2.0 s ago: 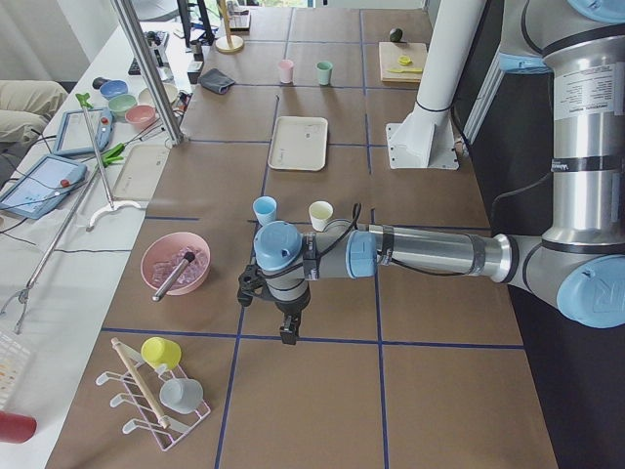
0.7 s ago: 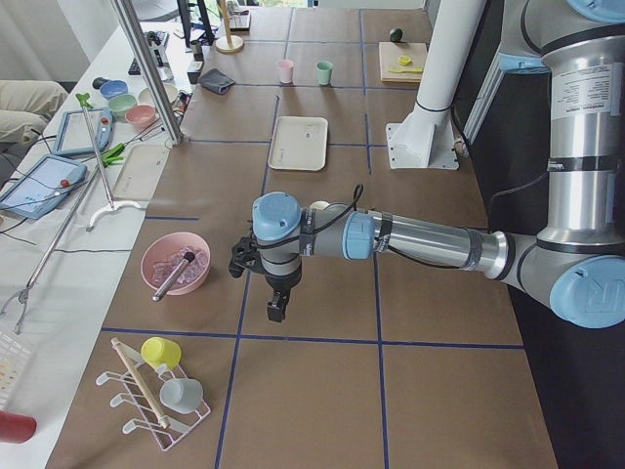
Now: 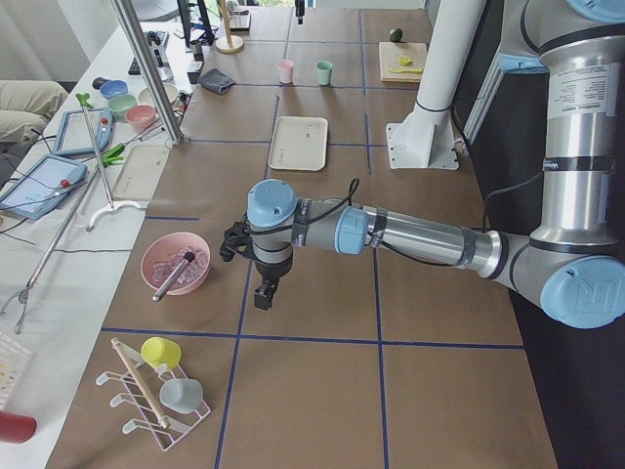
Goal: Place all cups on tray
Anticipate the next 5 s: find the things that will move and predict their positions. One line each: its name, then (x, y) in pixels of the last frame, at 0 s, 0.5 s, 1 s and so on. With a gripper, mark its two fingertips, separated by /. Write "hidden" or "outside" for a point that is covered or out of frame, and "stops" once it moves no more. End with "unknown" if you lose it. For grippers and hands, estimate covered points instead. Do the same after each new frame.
pink cup: (285, 71) (285, 71) (285, 71) (285, 71) (285, 71) (283, 74) (282, 89) (283, 103) (285, 111) (287, 116) (287, 116)
robot's left gripper: (268, 304)/(282, 273) (267, 303)/(282, 271) (267, 302)/(282, 270) (268, 302)/(282, 271) (268, 301)/(283, 270) (268, 301)/(283, 270) (268, 302)/(283, 271) (268, 303)/(283, 272) (267, 302)/(282, 271) (267, 302)/(282, 271) (273, 272)/(282, 243)
robot's right gripper: (304, 24)/(301, 17) (292, 45)/(291, 38) (291, 62)/(291, 54) (291, 67)/(291, 59) (290, 69)/(290, 64) (288, 68)/(287, 67) (286, 83)/(286, 82) (289, 104)/(289, 104) (294, 112)/(294, 111) (287, 105)/(292, 99) (278, 71)/(281, 63)

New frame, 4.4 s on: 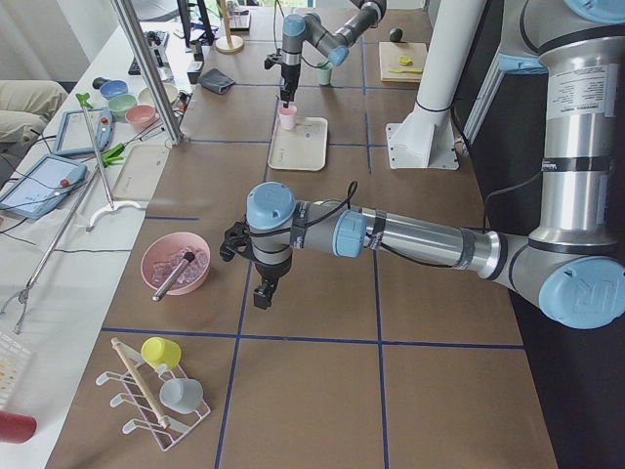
cream cup: hidden hidden hidden (320, 215) (320, 215) (319, 215) (315, 205) (310, 177) (310, 157) stops
robot's left gripper: (267, 303)/(282, 272) (270, 281)/(280, 252) (294, 246)/(297, 221) (315, 230)/(313, 208) (323, 231)/(320, 210) (323, 228)/(320, 217) (320, 217)/(320, 217) (313, 183)/(313, 182) (315, 160)/(315, 160) (316, 159)/(315, 158) (319, 158)/(311, 145)
robot's right gripper: (290, 110)/(294, 104) (279, 79)/(283, 71) (284, 49)/(283, 42) (292, 43)/(289, 35) stops

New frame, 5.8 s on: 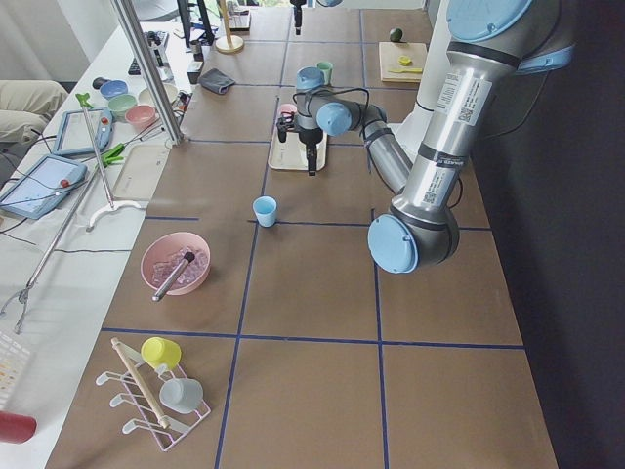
robot's left gripper: (313, 173)/(311, 155) (313, 187)/(314, 169) stops
robot's right gripper: (299, 37)/(298, 29) (318, 50)/(319, 42) (328, 63)/(329, 55) (328, 67)/(330, 58) (327, 71)/(328, 65) (326, 70)/(326, 70) (319, 79)/(319, 78) (320, 98)/(320, 98) (321, 109)/(321, 108) (320, 113)/(324, 107) (309, 96)/(314, 85)

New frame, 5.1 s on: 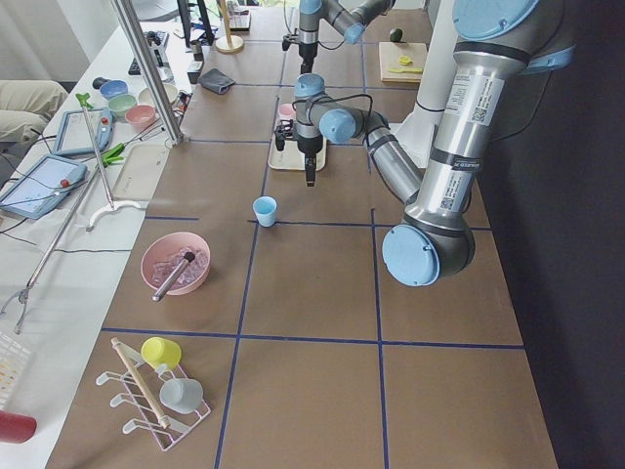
light blue cup: (265, 211) (265, 211) (265, 211) (265, 211) (265, 211) (264, 212) (265, 204) (268, 179) (272, 156) (277, 153) (277, 152)
robot's left gripper: (312, 185)/(312, 167) (291, 194)/(290, 175) (276, 209)/(276, 188) (268, 224)/(266, 204) (266, 225)/(263, 207) (266, 226)/(264, 213) (264, 217)/(264, 216) (265, 189)/(265, 188) (277, 161)/(276, 160) (282, 157)/(282, 155) (288, 160)/(282, 149)
robot's right gripper: (308, 91)/(312, 80) (305, 63)/(305, 53) (310, 47)/(308, 38) stops

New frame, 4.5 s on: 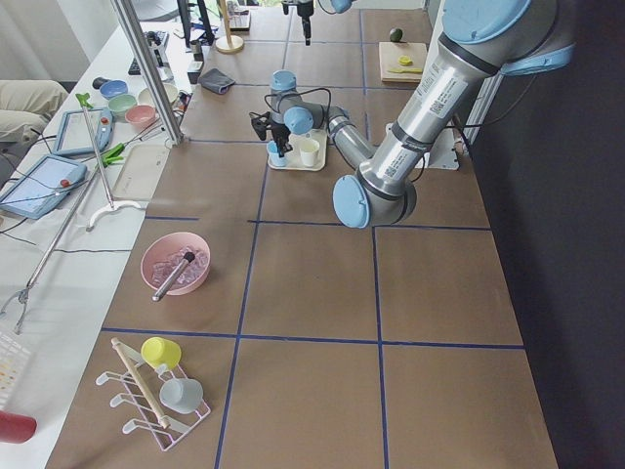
robot's left gripper: (283, 157)/(282, 155) (288, 160)/(282, 149) (294, 175)/(293, 158) (280, 227)/(287, 204) (272, 289)/(281, 259) (284, 315)/(292, 282) (304, 338)/(308, 303) (304, 341)/(308, 305) (302, 337)/(308, 302) stops
robot's right gripper: (311, 47)/(309, 37) (311, 46)/(309, 37) (312, 45)/(310, 36) (311, 43)/(309, 33) (314, 26)/(310, 17) (321, 4)/outside (330, 0)/outside stops

